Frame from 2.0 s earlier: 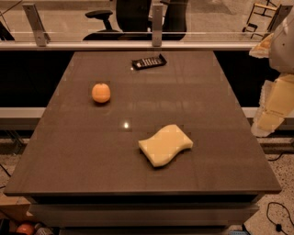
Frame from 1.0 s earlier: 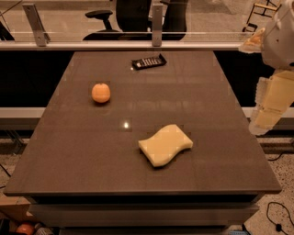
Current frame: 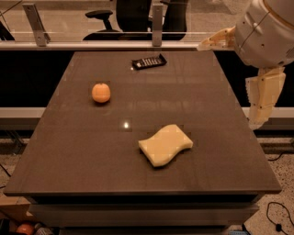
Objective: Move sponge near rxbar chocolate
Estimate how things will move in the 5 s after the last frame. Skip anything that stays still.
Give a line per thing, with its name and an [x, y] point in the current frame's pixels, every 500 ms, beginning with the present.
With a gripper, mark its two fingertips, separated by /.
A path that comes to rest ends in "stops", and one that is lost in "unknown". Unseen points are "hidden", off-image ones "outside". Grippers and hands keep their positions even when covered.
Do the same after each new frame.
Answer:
robot gripper: [198, 48]/[252, 129] [183, 64]/[239, 137] [168, 81]/[225, 145] [165, 84]/[220, 147] [156, 93]/[206, 152] [152, 105]/[198, 164] [150, 115]/[192, 177] [151, 123]/[187, 176] [156, 133]/[183, 173] [157, 133]/[177, 164] [159, 131]/[177, 159]

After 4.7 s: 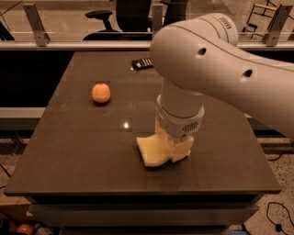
yellow sponge: [163, 149] [166, 146] [168, 143] [178, 127] [185, 111] [189, 95] [190, 78] [191, 64] [189, 62] [188, 63] [187, 65]
robot gripper: [157, 133]/[175, 161] [159, 130]/[177, 158] [162, 128]/[180, 155] [171, 113]/[189, 139] [179, 97]/[197, 121] [183, 81]/[201, 104] [186, 66]/[201, 88] [187, 53]/[199, 75] [186, 50]/[197, 72] [185, 52]/[195, 73] [185, 53]/[195, 75]

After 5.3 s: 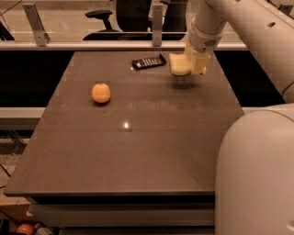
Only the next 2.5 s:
yellow sponge: [187, 64] [184, 64] [182, 65] [182, 65] stops
robot gripper: [185, 53]/[194, 74] [182, 53]/[191, 73] [180, 55]/[189, 73] [179, 55]/[189, 73] [178, 55]/[187, 73] [178, 56]/[186, 75]

